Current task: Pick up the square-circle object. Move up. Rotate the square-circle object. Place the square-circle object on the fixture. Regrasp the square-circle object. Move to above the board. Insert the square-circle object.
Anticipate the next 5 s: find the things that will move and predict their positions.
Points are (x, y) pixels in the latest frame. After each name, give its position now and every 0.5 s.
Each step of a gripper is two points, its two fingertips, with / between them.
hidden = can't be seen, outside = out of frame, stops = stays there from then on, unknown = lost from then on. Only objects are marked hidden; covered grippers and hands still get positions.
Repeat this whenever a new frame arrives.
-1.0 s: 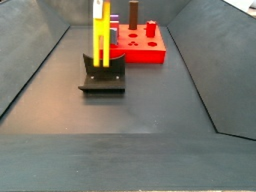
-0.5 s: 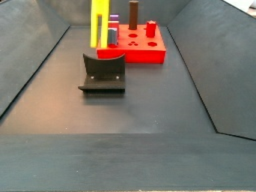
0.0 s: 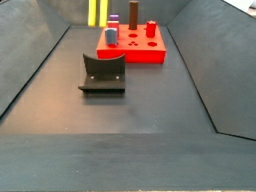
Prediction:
yellow two-pronged square-circle peg: (98, 8) (102, 4) (129, 1) hidden hidden hidden hidden hidden hidden (150, 4) (149, 6)

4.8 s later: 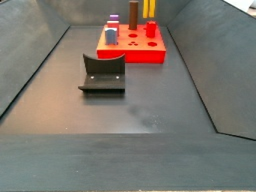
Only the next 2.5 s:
yellow two-pronged square-circle peg: (149, 6) (149, 7) (150, 9) (151, 11) (151, 14) (148, 16)
gripper: outside outside outside outside/(149, 0) (148, 3)/(149, 6) (145, 9)/(146, 12)

